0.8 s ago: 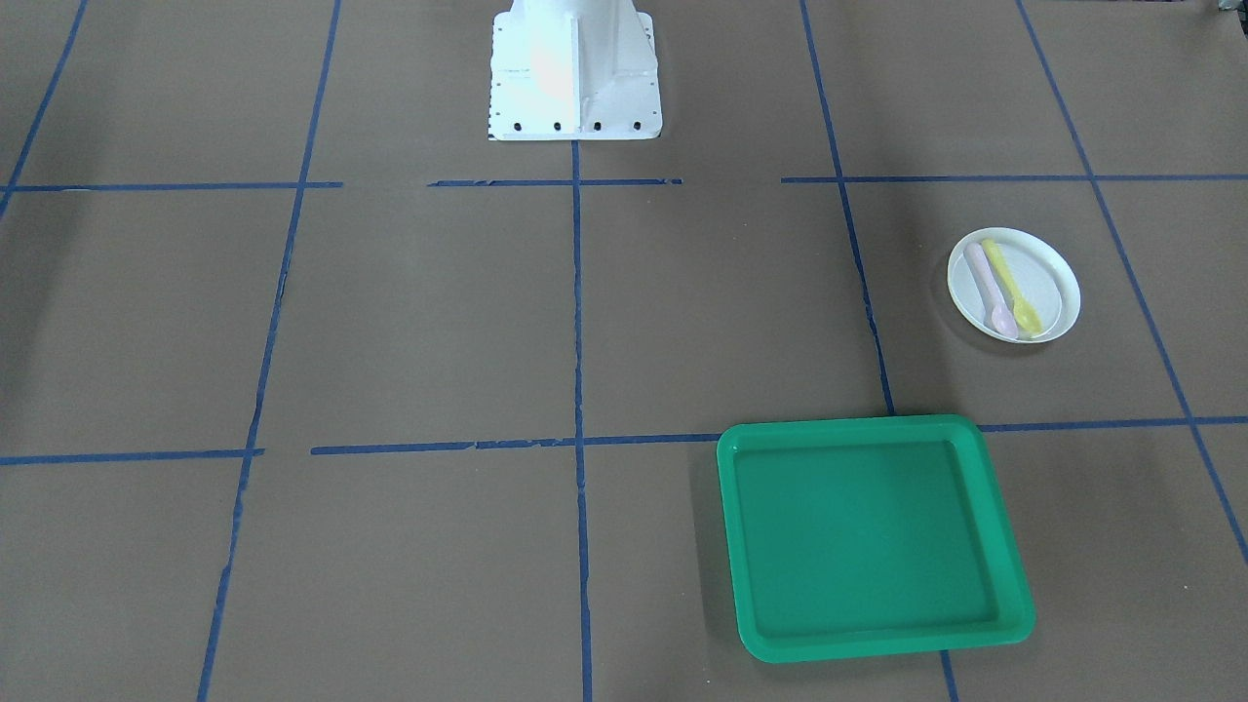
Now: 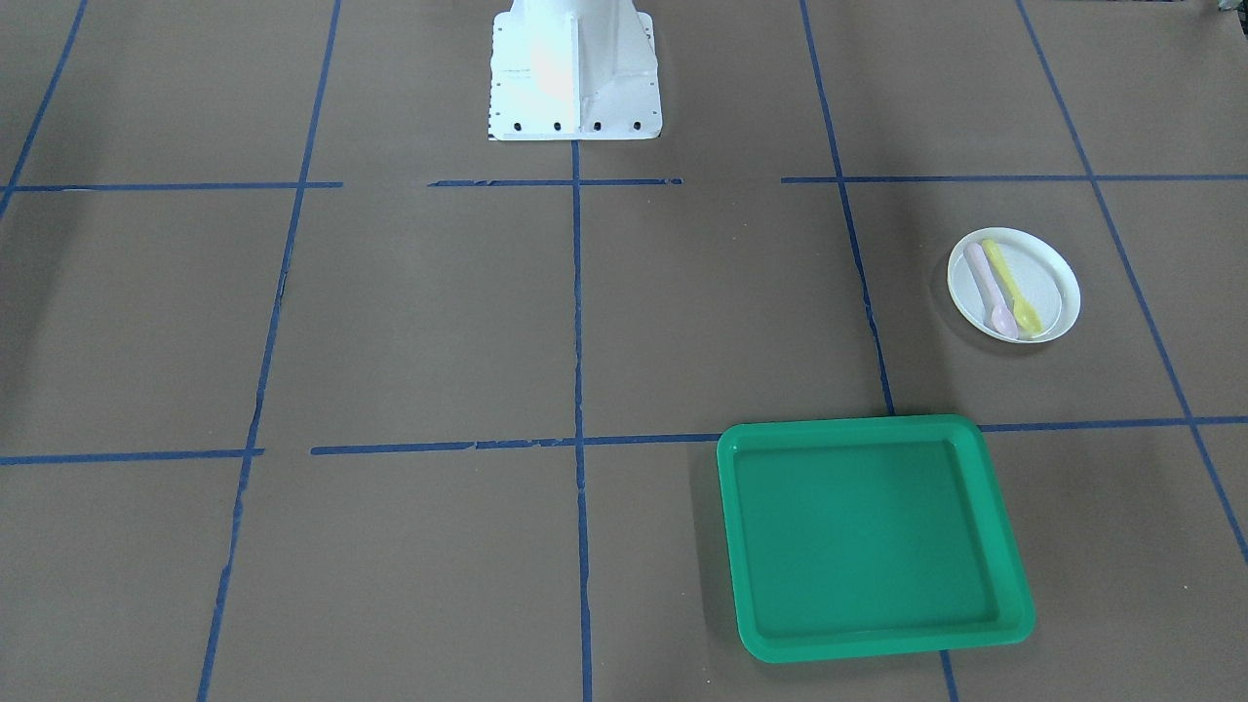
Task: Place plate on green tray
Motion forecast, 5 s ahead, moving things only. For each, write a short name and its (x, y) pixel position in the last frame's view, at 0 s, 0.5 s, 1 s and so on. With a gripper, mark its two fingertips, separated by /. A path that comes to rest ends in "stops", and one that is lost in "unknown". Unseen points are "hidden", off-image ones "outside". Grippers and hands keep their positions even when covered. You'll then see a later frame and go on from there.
white round plate: (1014, 285) (1014, 285) (1014, 285) (1014, 285) (1014, 285) (1014, 285) (1012, 288) (1000, 313) (967, 384) (933, 454) (906, 511)
yellow plastic spoon: (1012, 289) (1012, 289) (1012, 289) (1012, 289) (1012, 289) (1012, 289) (1011, 292) (1000, 317) (967, 387) (935, 458) (908, 514)
pink plastic spoon: (991, 293) (991, 293) (991, 293) (991, 293) (991, 293) (991, 293) (989, 297) (979, 324) (948, 400) (918, 476) (893, 536)
robot's left gripper: outside outside/(1246, 259) (1187, 303)/(1123, 293) (1150, 297)/(1088, 289) (1127, 297)/(1069, 289) (1108, 296)/(1055, 288) (1086, 296)/(1064, 293) (1054, 298)/(1052, 298) (980, 321)/(978, 321) (942, 411)/(941, 412) (962, 476)/(961, 477)

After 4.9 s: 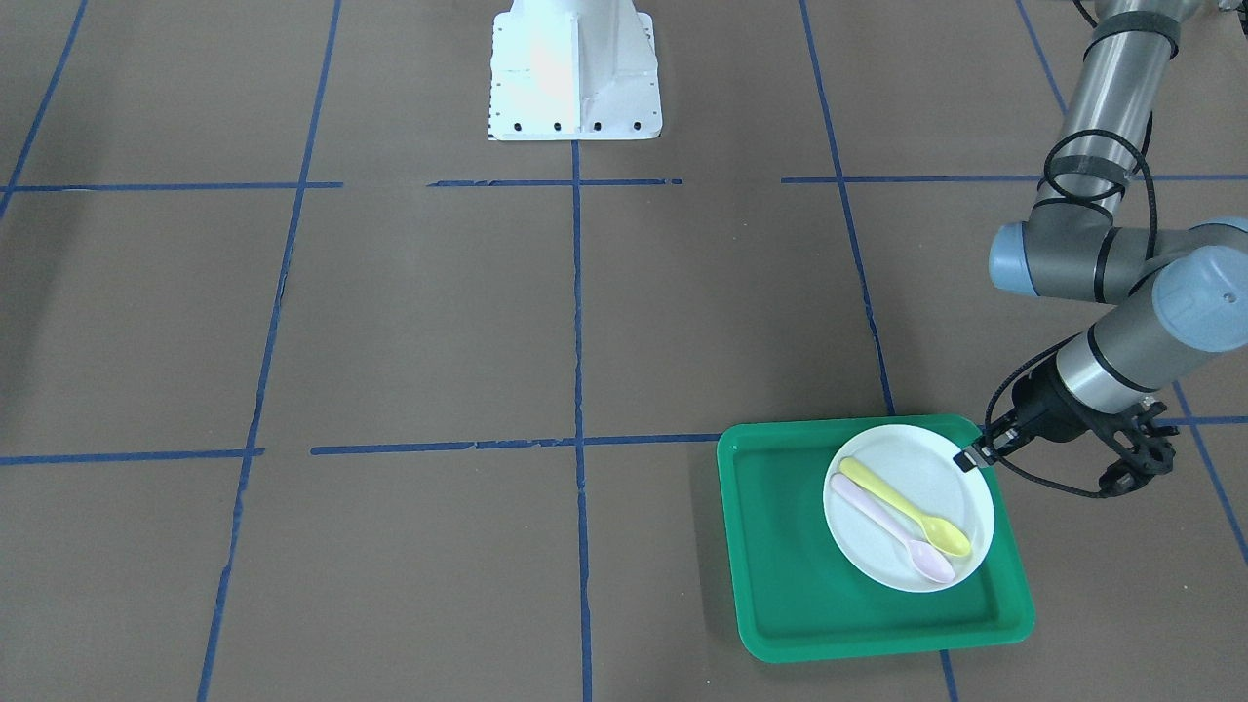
white round plate: (909, 507) (900, 522) (890, 538) (883, 550) stops
yellow plastic spoon: (911, 511) (902, 525) (892, 539) (885, 550) stops
pink plastic spoon: (895, 532) (887, 547) (880, 562) (874, 573) stops
robot's left gripper: (962, 464)/(961, 465) (954, 499)/(953, 500) (954, 501)/(942, 508) (985, 469)/(949, 489) (1095, 415)/(1047, 424) outside/(1203, 355) outside outside outside outside outside

